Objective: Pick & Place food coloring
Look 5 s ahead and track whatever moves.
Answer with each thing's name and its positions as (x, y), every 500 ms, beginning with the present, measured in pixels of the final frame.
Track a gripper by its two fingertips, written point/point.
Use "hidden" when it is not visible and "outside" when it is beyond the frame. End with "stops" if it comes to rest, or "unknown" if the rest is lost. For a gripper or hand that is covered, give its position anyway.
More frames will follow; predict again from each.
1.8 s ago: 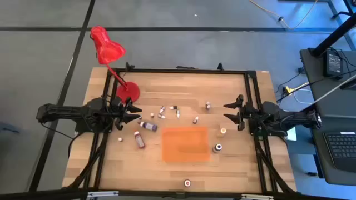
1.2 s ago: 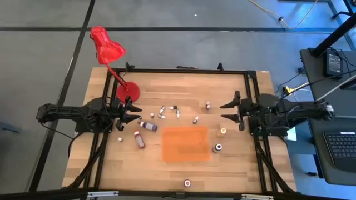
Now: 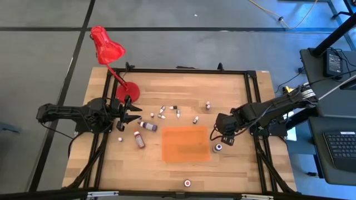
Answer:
robot's right gripper: (224, 134)/(227, 127) (222, 132)/(226, 124) (222, 135)/(225, 126) (221, 135)/(224, 128) (222, 134)/(223, 129) (221, 131)/(223, 126) (207, 127)/(208, 123) (203, 135)/(204, 130) (202, 134)/(203, 129) (201, 135)/(202, 129) (202, 134)/(204, 125)

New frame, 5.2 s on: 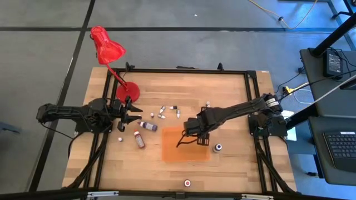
robot's right gripper: (202, 132)/(203, 123) (206, 129)/(207, 119) (210, 128)/(211, 118) stops

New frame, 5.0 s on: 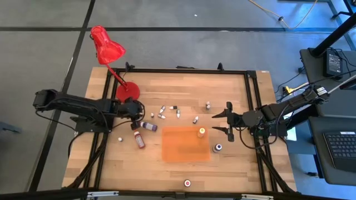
large dark food coloring bottle: (217, 148) (217, 148) (217, 148) (217, 148) (217, 148) (217, 148) (217, 148) hidden hidden hidden (199, 135)
small white-capped dropper bottle: hidden (161, 127) (171, 139) (177, 147) (176, 150) stops
robot's left gripper: (143, 113)/(144, 115) (162, 121)/(161, 123) (175, 141)/(175, 144) (180, 147)/(179, 149) (179, 147)/(179, 151) (179, 148)/(178, 154) (177, 141)/(175, 148) (176, 142)/(174, 148) (175, 142)/(174, 148) (175, 142)/(173, 148) (168, 137)/(166, 143)
robot's right gripper: (212, 127)/(212, 118) (212, 127)/(212, 118) (212, 128)/(212, 118) (214, 136)/(212, 127) (215, 138)/(212, 129) (215, 140)/(213, 130) (217, 153)/(216, 143) (217, 152)/(218, 142) (218, 150)/(219, 143) (220, 149)/(220, 145) (208, 139)/(208, 134)

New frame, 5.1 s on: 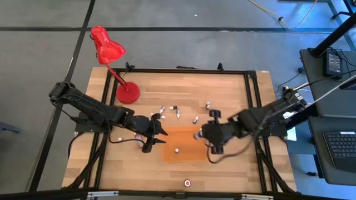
robot's left gripper: (167, 135)/(166, 142) (162, 133)/(162, 140) (162, 135)/(161, 142) (162, 135)/(161, 142) (162, 135)/(161, 142) (155, 134)/(154, 140) (148, 126)/(151, 131) (148, 126)/(150, 133) (148, 127)/(149, 134) (146, 128)/(147, 136) (126, 129)/(132, 133)
robot's right gripper: (203, 136)/(203, 130) (193, 133)/(193, 128) (193, 134)/(192, 129) (193, 134)/(193, 128) (194, 134)/(193, 125) (203, 138)/(202, 127) (210, 141)/(210, 131) stops

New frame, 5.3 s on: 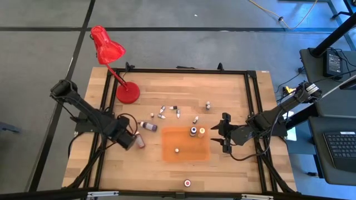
robot's left gripper: (118, 133)/(125, 137) (116, 137)/(123, 139) (119, 138)/(123, 140) (120, 139)/(122, 140) (145, 137)/(146, 138) (171, 144)/(171, 146) (170, 150)/(170, 152) (170, 150)/(170, 153) (170, 150)/(170, 154) (171, 141)/(171, 145) (168, 127)/(167, 132)
robot's right gripper: (211, 139)/(211, 129) (211, 139)/(211, 129) (211, 139)/(211, 129) (211, 139)/(211, 129) (211, 139)/(211, 129) (210, 139)/(211, 129) (211, 139)/(211, 130) (211, 142)/(212, 132) (212, 143)/(212, 133) (212, 127)/(215, 119) (211, 115)/(215, 107)

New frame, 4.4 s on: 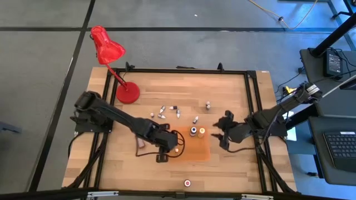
small white-capped dropper bottle: (208, 107) (208, 107) (208, 107) (208, 107) (208, 107) (209, 106) (207, 121) (205, 136) (202, 148) (200, 152) hidden
robot's left gripper: (171, 145)/(171, 149) (169, 130)/(168, 134) (167, 126)/(166, 130) stops
robot's right gripper: (211, 134)/(213, 126) (212, 115)/(217, 108) (209, 111)/(213, 104) (208, 109)/(212, 103) (207, 110)/(211, 104) (208, 107)/(209, 104) (206, 107)/(207, 105) (202, 126)/(203, 123) (200, 152)/(201, 149) (200, 155)/(201, 152) (201, 158)/(202, 154)

